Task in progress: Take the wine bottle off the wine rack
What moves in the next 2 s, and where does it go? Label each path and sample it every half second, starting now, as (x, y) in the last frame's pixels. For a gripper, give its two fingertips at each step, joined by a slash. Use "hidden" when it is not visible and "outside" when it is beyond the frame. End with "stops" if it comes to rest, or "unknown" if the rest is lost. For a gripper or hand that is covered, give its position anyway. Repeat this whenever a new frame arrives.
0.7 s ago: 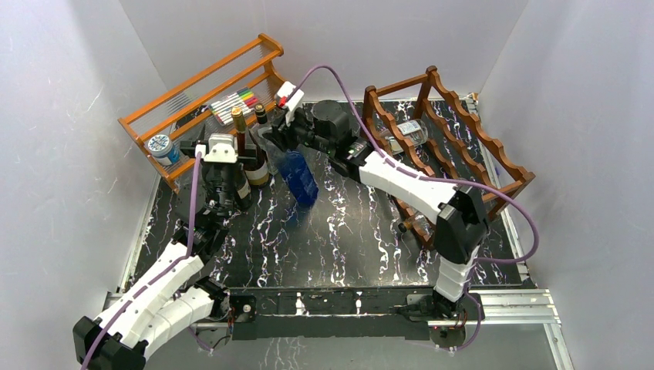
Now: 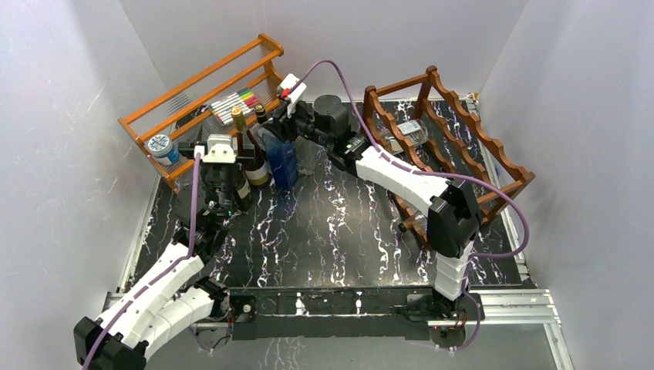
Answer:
robot's left gripper: (203, 124)/(242, 126) (203, 124)/(242, 126) (206, 125)/(246, 128) (226, 111)/(264, 118) (210, 105)/(249, 109)
robot's right gripper: (262, 124)/(271, 114) (261, 127)/(279, 107) (285, 122)/(310, 100) (393, 120)/(434, 114) (437, 124)/(481, 122)

